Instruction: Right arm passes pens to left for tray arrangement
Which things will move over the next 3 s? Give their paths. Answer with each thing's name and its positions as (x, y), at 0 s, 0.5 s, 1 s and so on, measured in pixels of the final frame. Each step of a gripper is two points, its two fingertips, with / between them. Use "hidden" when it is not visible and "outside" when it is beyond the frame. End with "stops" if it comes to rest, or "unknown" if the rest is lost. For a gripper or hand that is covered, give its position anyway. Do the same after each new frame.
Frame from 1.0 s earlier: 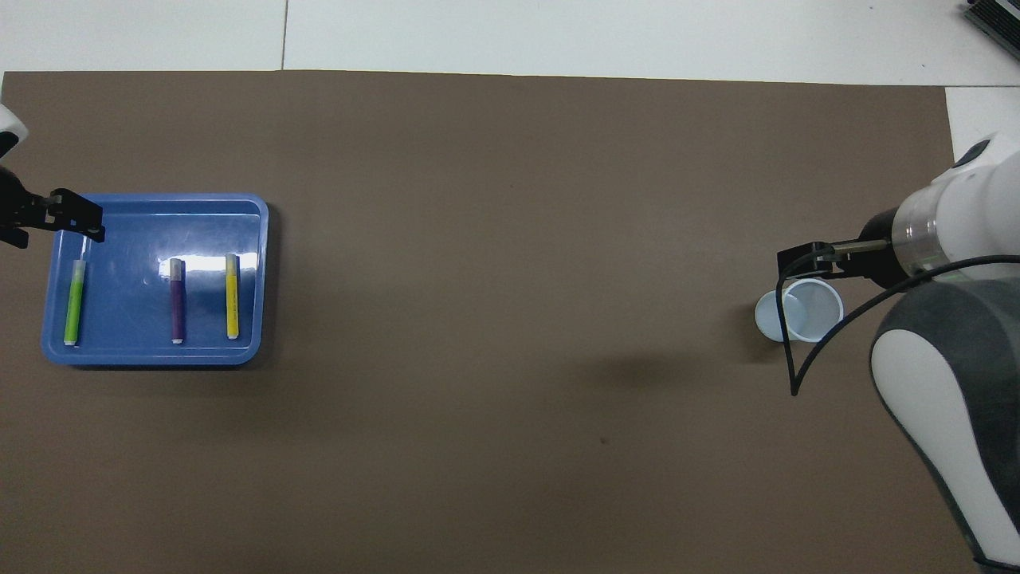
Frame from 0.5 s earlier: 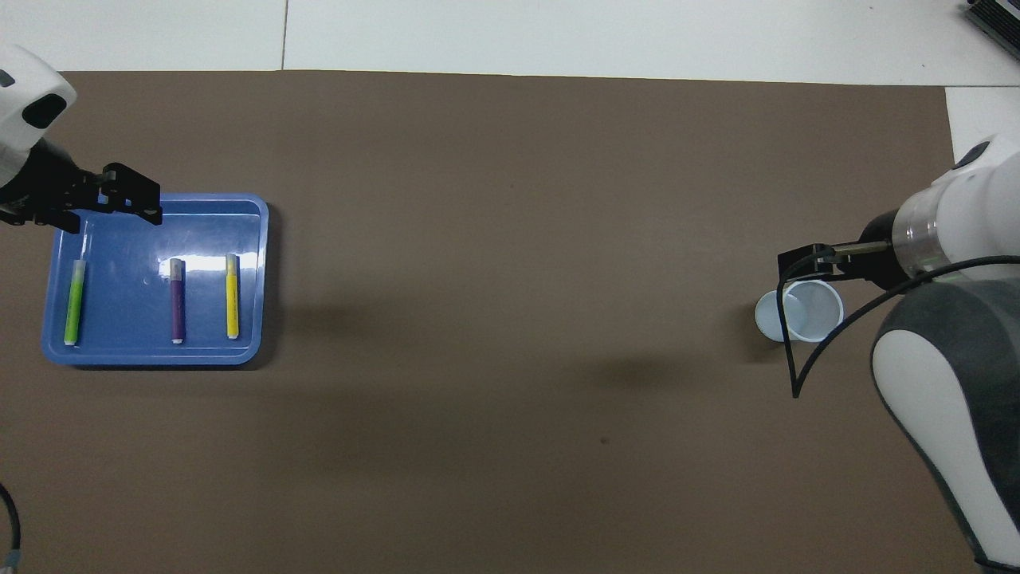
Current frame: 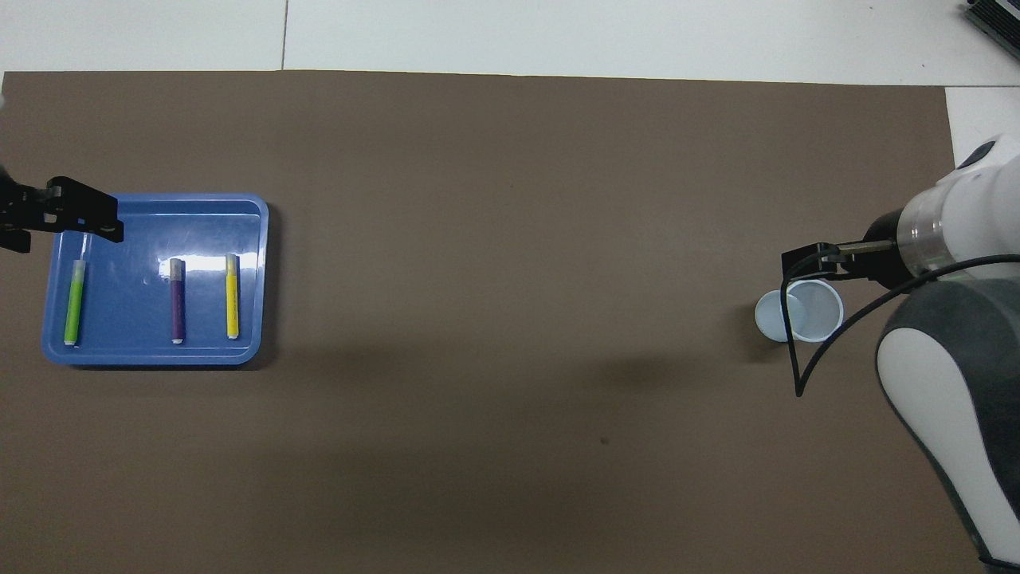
robot's left gripper: (112, 232)/(23, 243) (134, 272)/(41, 279) (130, 291)/(37, 301) (125, 298)/(32, 309) stops
robot's right gripper: (868, 270)/(790, 273) (869, 270)/(791, 272) (874, 271)/(795, 274) (908, 276)/(822, 279) stops

